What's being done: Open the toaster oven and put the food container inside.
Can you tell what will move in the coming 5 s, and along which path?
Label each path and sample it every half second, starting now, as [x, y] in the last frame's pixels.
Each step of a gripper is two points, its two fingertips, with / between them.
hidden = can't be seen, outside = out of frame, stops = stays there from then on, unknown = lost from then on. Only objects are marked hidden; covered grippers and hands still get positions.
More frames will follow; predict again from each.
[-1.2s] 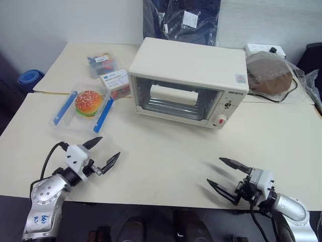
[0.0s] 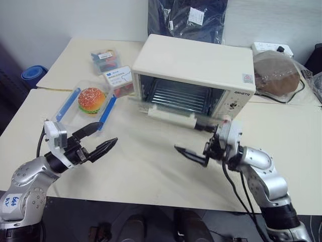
glass oven door with white handle: [175, 112] [173, 127] [170, 135] [170, 138] stops
clear food container with blue latches: [87, 109] [88, 109] [87, 109] [88, 108] [88, 109] [87, 109] [86, 110] [91, 113] [106, 117] [150, 122] [164, 125]
toy hamburger: [92, 100] [93, 100] [93, 101] [93, 100] [93, 101] [92, 101] [89, 103] [86, 111] [86, 122] [131, 119] [154, 121]
left gripper: [103, 123]/[118, 138] [116, 121]/[125, 131] [133, 129]/[136, 134] [107, 141]/[116, 144] [48, 143]/[69, 143] [53, 126]/[65, 123] [68, 123]/[70, 126] [64, 120]/[66, 123] [71, 105]/[70, 108] [125, 102]/[124, 106] [133, 97]/[132, 101]
right gripper: [185, 123]/[174, 146] [200, 133]/[190, 158] [221, 136]/[207, 159] [221, 127]/[207, 151] [203, 124]/[194, 154] [199, 126]/[190, 156] [198, 129]/[190, 157] [199, 131]/[190, 158] [202, 136]/[194, 162] [211, 140]/[199, 165] [211, 150]/[202, 172]

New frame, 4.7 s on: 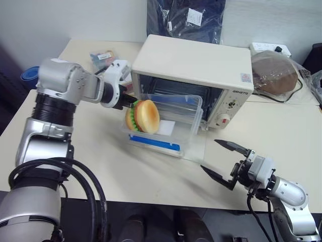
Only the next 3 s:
clear food container with blue latches: [163, 123] [165, 126] [171, 127] [176, 111] [179, 96] [180, 96] [174, 97]
toy hamburger: [143, 117] [162, 123] [177, 129] [185, 114] [189, 96] [191, 95] [186, 96]
left gripper: [138, 100]/[137, 104] [129, 96]/[128, 99] [133, 123]/[133, 125] [146, 123]/[147, 125] [155, 104]/[156, 106] [127, 126]/[131, 141] [123, 134]/[125, 160]
right gripper: [214, 140]/[200, 165] [210, 156]/[203, 177] [192, 158]/[190, 167] [182, 135]/[181, 137] [181, 114]/[180, 116] [203, 134]/[203, 136] [203, 152]/[203, 154]

